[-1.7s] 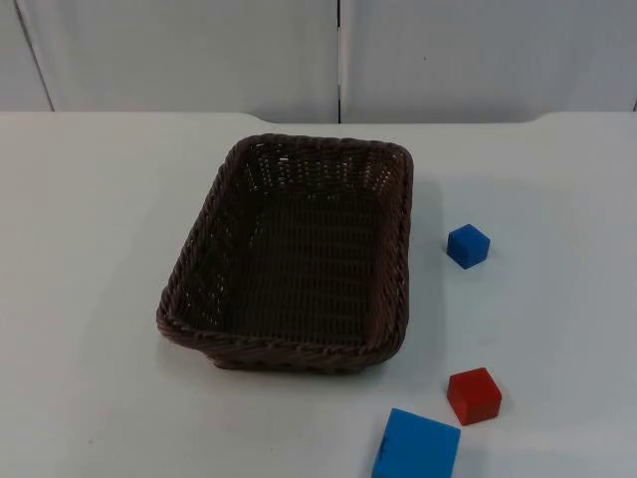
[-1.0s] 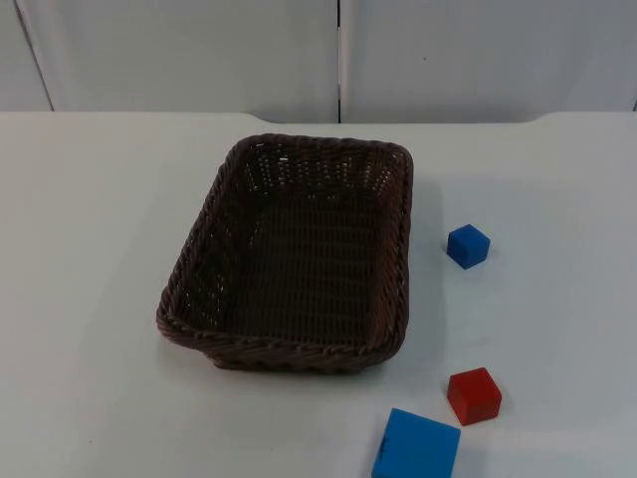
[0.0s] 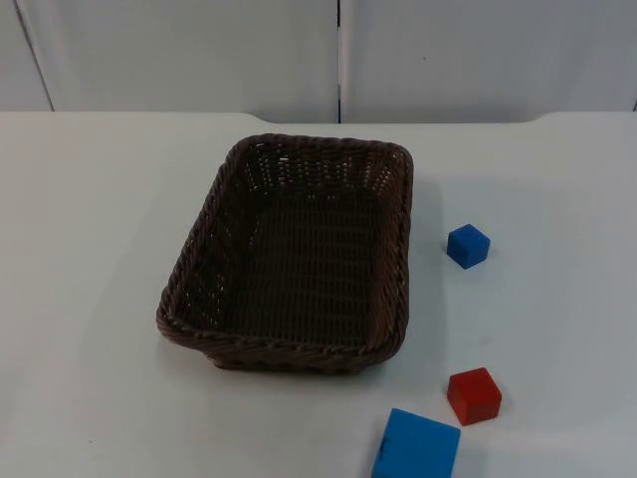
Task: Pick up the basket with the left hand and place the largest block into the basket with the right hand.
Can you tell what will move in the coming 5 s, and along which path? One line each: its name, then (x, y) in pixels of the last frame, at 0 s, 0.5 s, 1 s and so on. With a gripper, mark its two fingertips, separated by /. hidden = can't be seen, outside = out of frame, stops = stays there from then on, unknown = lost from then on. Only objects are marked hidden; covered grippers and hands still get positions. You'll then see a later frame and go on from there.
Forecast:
robot's left gripper: outside outside outside outside (90, 70)/(186, 61) (109, 107)/(197, 103) (141, 181)/(220, 176) (172, 228)/(247, 222) (196, 239)/(269, 235) (197, 266)/(269, 263) (213, 270)/(252, 266)

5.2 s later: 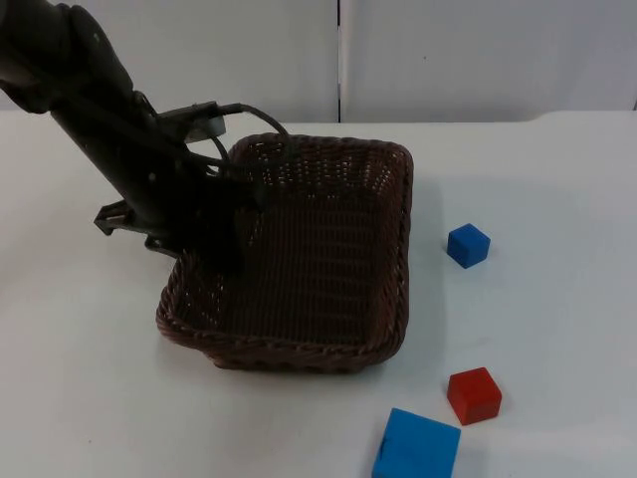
dark brown wicker basket: (293, 255) (298, 215) (294, 180) (240, 189) (187, 197) (125, 231) (86, 254) (83, 263) (82, 269) stops
robot's left gripper: (223, 270)/(242, 268) (228, 214)/(239, 212) (217, 185)/(228, 183) (187, 189)/(200, 186) (94, 211)/(107, 208) outside outside outside stops

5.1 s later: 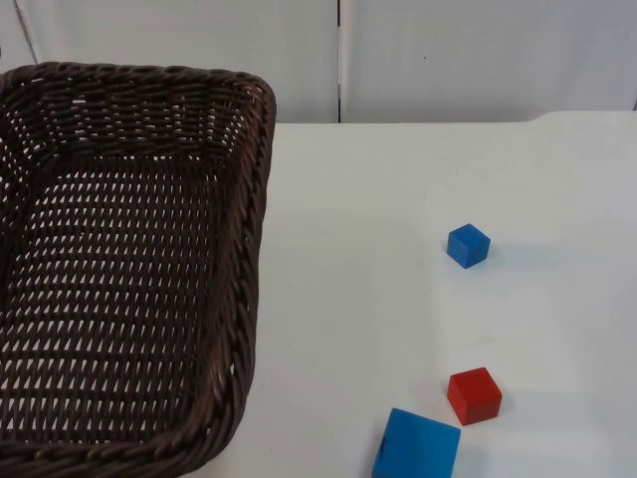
dark brown wicker basket: (84, 273) (87, 269) (89, 265) (92, 262) (93, 262) (94, 259) stops
large blue cube: (416, 454) (416, 454) (416, 454) (416, 454) (416, 454) (416, 454) (412, 459) (406, 464) (416, 447) (470, 269) (473, 161)
robot's right gripper: outside outside (574, 321)/outside (405, 411)/(470, 339) outside/(420, 404) outside/(446, 439) outside/(435, 439) outside/(425, 459) outside/(440, 429) (484, 286)/(514, 229) (542, 171)/(577, 118)

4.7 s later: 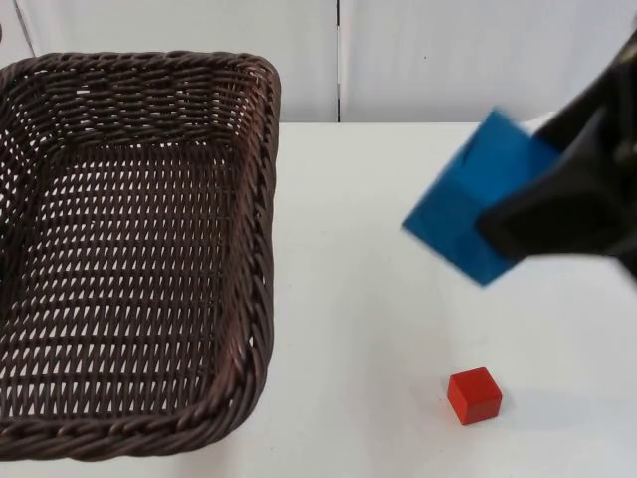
dark brown wicker basket: (96, 256) (96, 255) (97, 254) (98, 253) (99, 252) (99, 254) (99, 257) (99, 258) (99, 258) (99, 258) (108, 244)
large blue cube: (492, 197) (460, 137) (429, 77) (340, 58) (212, 66) (155, 94) (167, 126) (188, 148) (185, 156) (185, 156) (189, 140)
robot's left gripper: outside outside outside outside outside outside outside outside outside outside outside/(2, 262)
robot's right gripper: (525, 207)/(557, 151) (530, 149)/(567, 98) (484, 50)/(531, 13) (365, 62)/(418, 33) (193, 63)/(248, 39) (136, 99)/(188, 76) (131, 130)/(208, 92) (146, 17)/outside outside outside outside

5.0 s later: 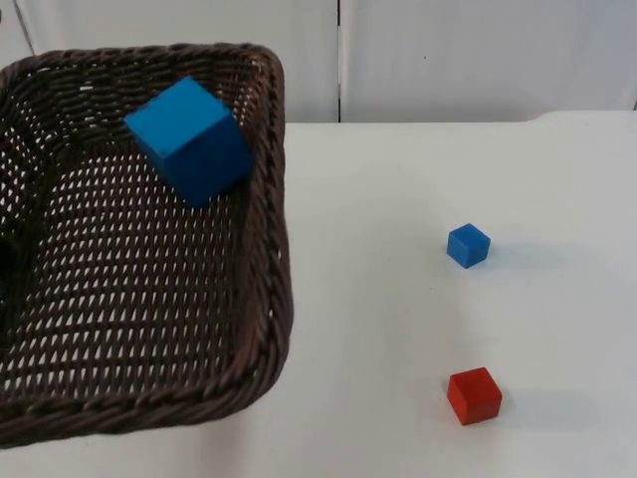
dark brown wicker basket: (108, 244) (113, 237) (117, 229) (127, 230) (157, 266) (188, 302) (235, 265) (256, 252) (260, 256) (262, 260) (263, 264)
large blue cube: (189, 140) (191, 133) (192, 126) (199, 130) (228, 178) (258, 226) (298, 201) (317, 195) (320, 202) (319, 206) (317, 211)
robot's left gripper: outside/(2, 262) outside/(13, 250) outside/(12, 250) outside/(14, 254) (49, 287)/(62, 280) (114, 327)/(126, 322) (158, 282)/(168, 278) (198, 276)/(208, 273) (197, 278)/(207, 275) (187, 279)/(221, 266) (180, 262)/(232, 244)

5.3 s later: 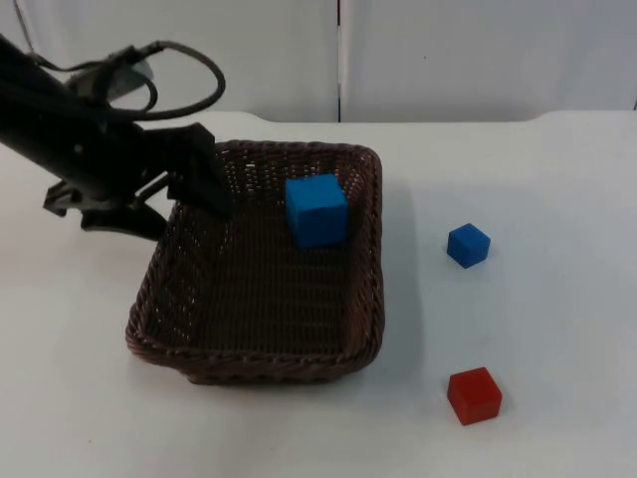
robot's left gripper: (175, 232)/(228, 215) (150, 200)/(206, 188) (137, 170)/(197, 158) (69, 143)/(141, 132) outside/(24, 43) outside outside outside outside outside outside

